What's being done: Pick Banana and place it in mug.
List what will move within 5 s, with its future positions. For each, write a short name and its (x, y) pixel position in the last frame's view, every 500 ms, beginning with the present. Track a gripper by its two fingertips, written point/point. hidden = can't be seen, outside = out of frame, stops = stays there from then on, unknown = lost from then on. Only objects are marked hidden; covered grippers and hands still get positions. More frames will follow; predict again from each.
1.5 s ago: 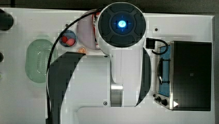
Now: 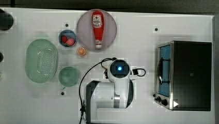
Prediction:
gripper: (123, 85)/(110, 76) (122, 79)/(111, 72) (118, 77)/(108, 71) (113, 75)/(108, 72) (116, 80)/(110, 77) (122, 76)/(114, 71) (106, 81)/(98, 76) (60, 89)/(53, 83) (60, 84)/(55, 78) (72, 88)/(64, 76) (73, 81)/(63, 67)

